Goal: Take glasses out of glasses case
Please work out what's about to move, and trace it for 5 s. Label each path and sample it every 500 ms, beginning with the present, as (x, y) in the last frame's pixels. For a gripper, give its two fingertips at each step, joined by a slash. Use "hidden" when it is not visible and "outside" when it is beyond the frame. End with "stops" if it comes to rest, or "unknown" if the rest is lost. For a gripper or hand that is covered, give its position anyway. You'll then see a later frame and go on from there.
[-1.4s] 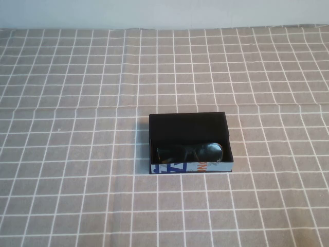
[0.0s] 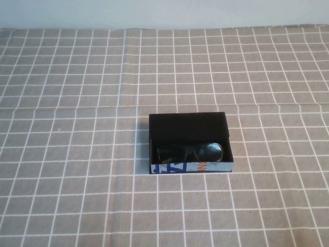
black-framed glasses: (190, 153) (190, 153) (190, 153) (190, 154) (190, 155) (191, 159) (194, 163) (197, 169) (198, 171) (199, 161) (215, 129)
black glasses case with printed front: (191, 143) (191, 143) (191, 143) (191, 144) (191, 145) (192, 149) (194, 158) (197, 161) (198, 161) (198, 159) (196, 152)
robot's right gripper: outside outside outside outside (266, 126)/(266, 126) (192, 142)/(193, 126) (189, 154)/(189, 140) (200, 160)/(198, 146) (202, 167)/(200, 153) (197, 168)/(196, 162) (208, 114)/(209, 112)

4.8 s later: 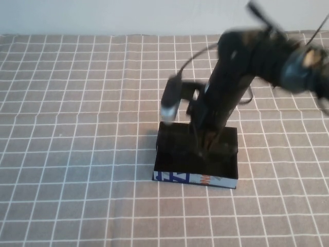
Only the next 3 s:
black-framed glasses: (202, 146) (253, 132) (277, 170) (278, 179) (277, 179) stops
robot's right gripper: (194, 146)/(194, 143) (253, 118)/(256, 117) (281, 169)/(284, 170) (279, 132)/(294, 133) outside outside outside

